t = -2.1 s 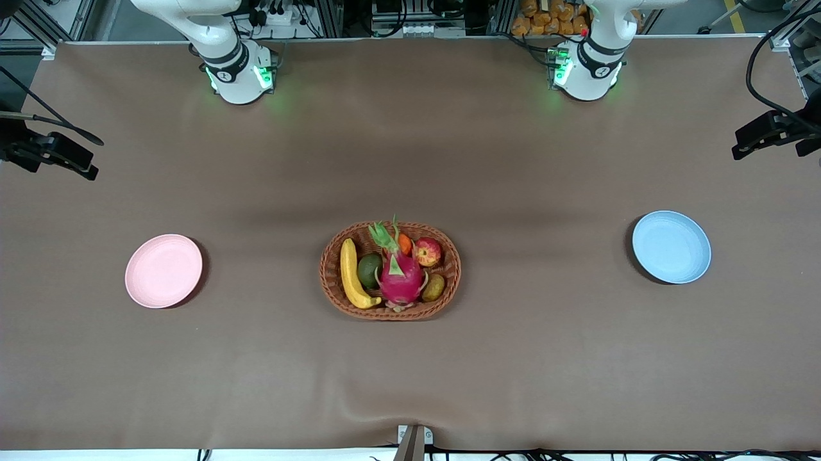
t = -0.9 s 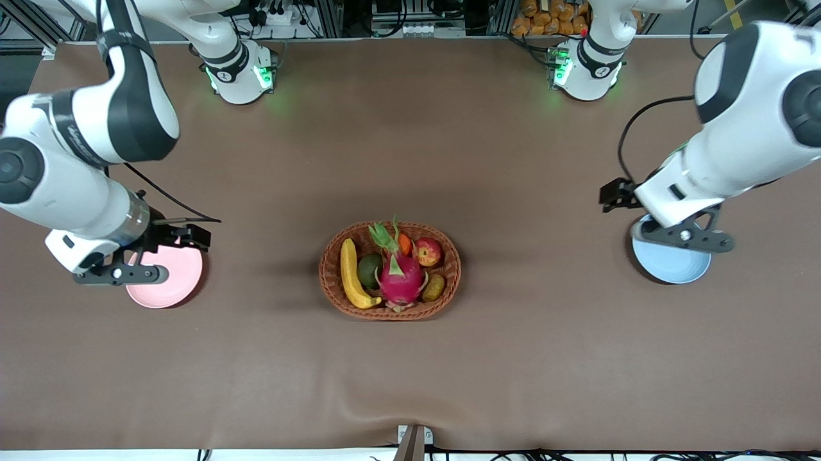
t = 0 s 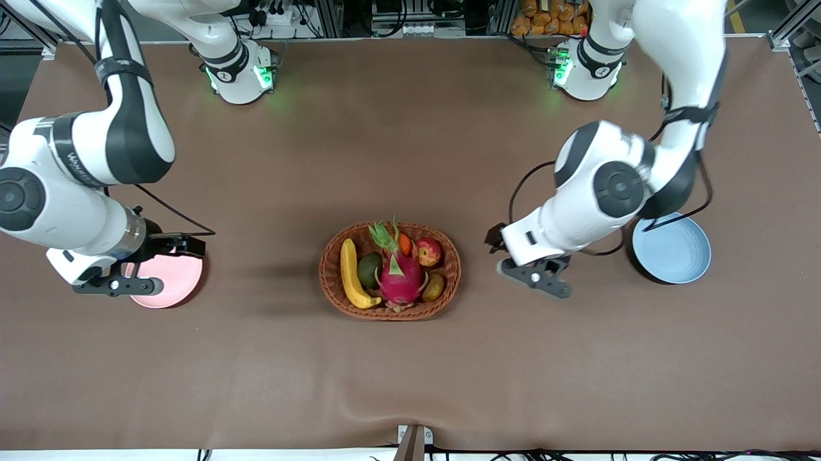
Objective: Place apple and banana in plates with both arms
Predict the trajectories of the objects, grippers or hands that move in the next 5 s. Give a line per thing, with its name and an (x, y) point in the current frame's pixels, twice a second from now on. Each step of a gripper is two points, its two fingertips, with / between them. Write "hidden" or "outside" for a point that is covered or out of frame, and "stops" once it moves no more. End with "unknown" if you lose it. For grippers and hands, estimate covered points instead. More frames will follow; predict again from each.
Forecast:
red apple: (427, 252) (427, 252) (427, 252) (427, 252) hidden hidden hidden hidden (494, 239) (596, 252) (647, 243)
robot's left gripper: (492, 251)/(531, 268) (438, 251)/(472, 271) (425, 249)/(457, 268) (418, 243)/(448, 263) (418, 247)/(448, 266) (413, 243)/(442, 262) (417, 247)/(441, 263) (420, 244)/(446, 260) (481, 229)/(514, 243) (598, 247)/(634, 253) (682, 238)/(713, 246)
robot's right gripper: (155, 252)/(199, 253) (150, 249)/(193, 251) (149, 248)/(192, 251) (154, 247)/(196, 249) (158, 246)/(200, 249) (163, 247)/(204, 249) (166, 248)/(207, 250) (167, 248)/(208, 250) (168, 248)/(208, 250) (178, 250)/(219, 251) (257, 273)/(296, 266)

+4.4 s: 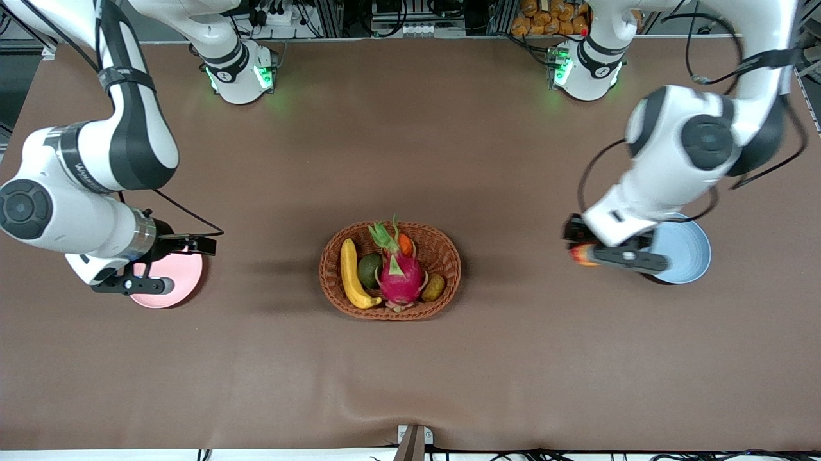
red apple: (585, 254) (636, 245) (687, 236) (681, 238) (675, 241) (679, 238) stops
yellow banana: (353, 277) (353, 277) (353, 277) (353, 277) (353, 277) (353, 277) (339, 279) (291, 289) (244, 299) (173, 299) (152, 288)
robot's left gripper: (573, 246)/(609, 253) (676, 244)/(709, 252) (685, 231)/(716, 238) (669, 234)/(697, 240) (664, 239)/(692, 246) (669, 242)/(703, 252) (694, 246)/(729, 262) (703, 253)/(741, 268) (676, 254)/(713, 268) (689, 218)/(732, 227) (726, 191)/(778, 192)
robot's right gripper: (172, 249)/(213, 250) (235, 270)/(276, 264) (294, 276)/(331, 267) (326, 264)/(360, 256) (329, 260)/(356, 254) (333, 257)/(356, 252) (339, 258)/(361, 252) (340, 259)/(357, 255) (287, 263)/(305, 261) (159, 273)/(176, 278) (149, 254)/(164, 260)

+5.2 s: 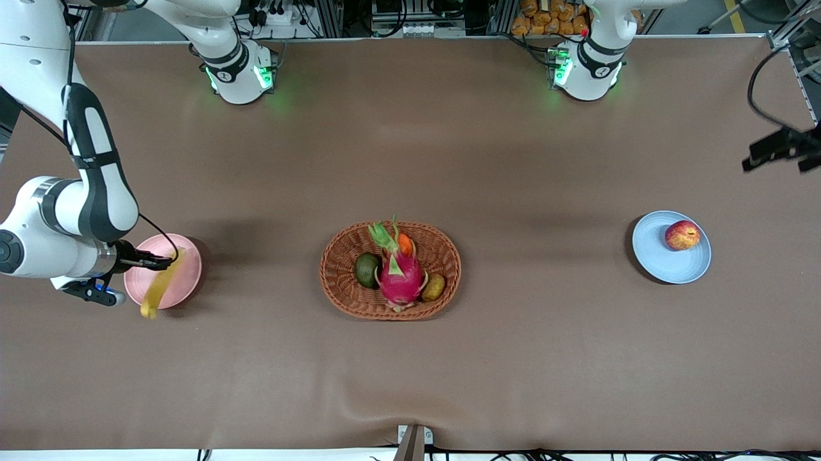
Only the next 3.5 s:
robot's left gripper: (745, 169)/(797, 169) (754, 134)/(807, 128) (747, 159)/(800, 155) (751, 164)/(804, 158) (738, 166)/(791, 160) stops
robot's right gripper: (150, 253)/(169, 259) (121, 250)/(156, 258) (89, 198)/(133, 200) (47, 168)/(95, 172) (30, 163)/(79, 167) stops

